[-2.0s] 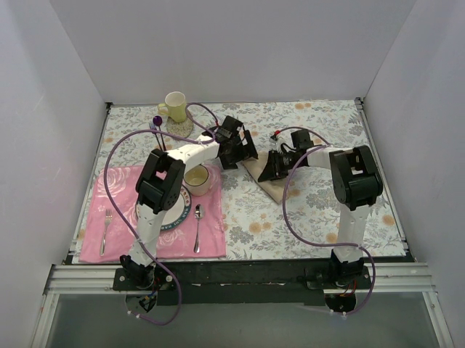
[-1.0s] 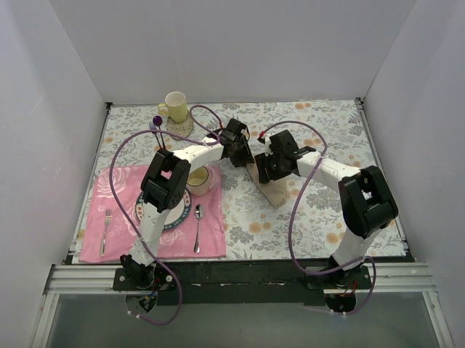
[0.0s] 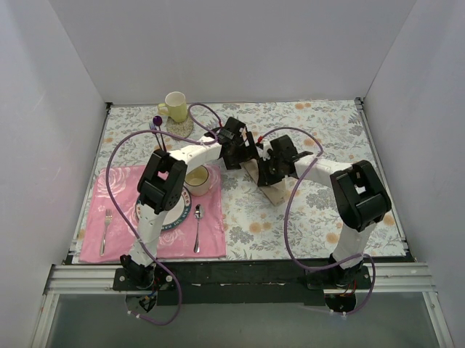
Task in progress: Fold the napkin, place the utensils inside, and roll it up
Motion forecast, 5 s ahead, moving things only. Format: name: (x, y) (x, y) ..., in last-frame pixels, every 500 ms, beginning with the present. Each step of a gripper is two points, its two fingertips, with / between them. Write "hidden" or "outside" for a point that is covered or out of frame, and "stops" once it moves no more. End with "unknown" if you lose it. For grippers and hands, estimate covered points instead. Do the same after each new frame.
robot's left gripper: (240, 167)/(258, 159) (241, 168)/(258, 161) (248, 166)/(254, 163) (250, 166)/(254, 164) (245, 168)/(261, 161) (243, 171)/(259, 164) (250, 168)/(256, 164) (251, 168)/(256, 165) (251, 168)/(255, 166) (246, 169)/(262, 160) (241, 169)/(258, 159)
robot's right gripper: (259, 184)/(262, 183) (259, 183)/(261, 184) (255, 185)/(264, 183) (253, 188)/(266, 181) (258, 184)/(262, 182) (259, 182)/(262, 182) (258, 185)/(261, 186) (248, 183)/(268, 174) (251, 187)/(264, 181) (256, 184)/(261, 183) (257, 181)/(260, 182)

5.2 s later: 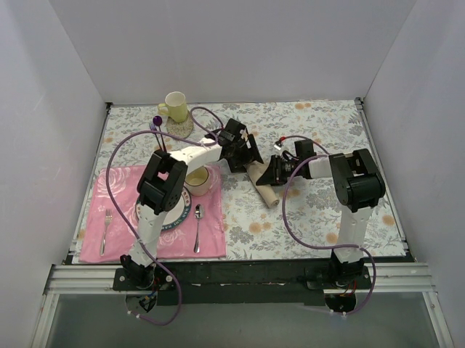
robot's right gripper: (256, 183)/(258, 184) (257, 182)/(265, 182) (247, 184)/(264, 174) (255, 184)/(265, 177) (261, 181)/(266, 178) (257, 180)/(260, 180) (254, 182)/(263, 183) (248, 184)/(265, 174) (256, 184)/(265, 178) (262, 180)/(266, 178) (258, 179)/(260, 180)

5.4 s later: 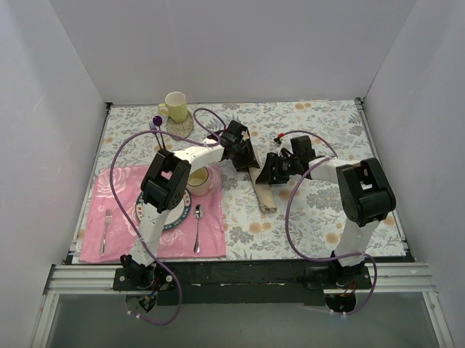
robot's right gripper: (256, 181)/(264, 182) (248, 187)/(266, 178) (254, 184)/(265, 178) (261, 181)/(270, 179) (258, 180)/(264, 180) (257, 180)/(264, 181) (247, 182)/(265, 173) (251, 175)/(267, 167) (251, 179)/(266, 172) (256, 178)/(264, 175) (256, 177)/(262, 177)

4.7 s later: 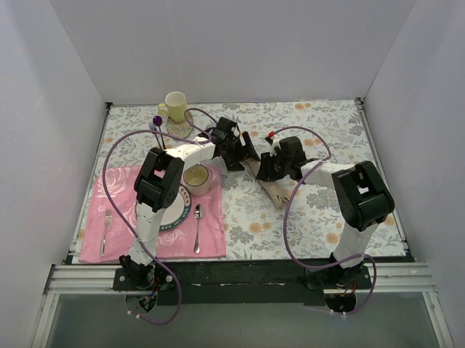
robot's left gripper: (244, 169)/(260, 160) (250, 170)/(263, 163) (251, 169)/(258, 166) (253, 169)/(260, 166) (251, 168)/(265, 162) (244, 166)/(263, 156) (251, 168)/(266, 161) (243, 165)/(263, 155) (252, 154)/(259, 151) (257, 165)/(259, 164) (254, 171)/(256, 170)

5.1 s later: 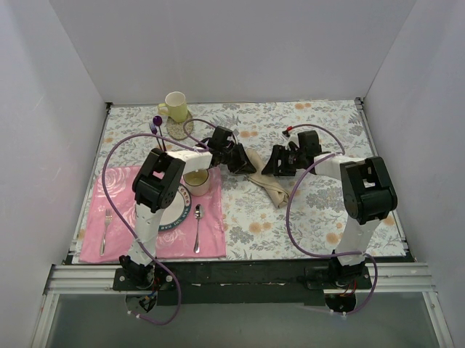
beige cloth napkin: (267, 179) (267, 179) (267, 179) (267, 179) (267, 178) (267, 177) (268, 174) (280, 156) (283, 141) (284, 130) (283, 131)
robot's left gripper: (254, 171)/(256, 170) (253, 172)/(257, 169) (250, 162)/(255, 159) (247, 160)/(252, 156) (241, 153)/(246, 149) (239, 154)/(244, 150) (239, 154)/(244, 150) (240, 154)/(245, 149) (241, 155)/(246, 151) stops
robot's right gripper: (262, 172)/(273, 173) (261, 174)/(275, 173) (258, 173)/(276, 167) (260, 181)/(279, 173) (257, 180)/(273, 175) (260, 176)/(268, 174) (264, 173)/(268, 172) (277, 154)/(281, 156) (284, 129)/(287, 132) (281, 122)/(289, 130) (280, 122)/(293, 132)

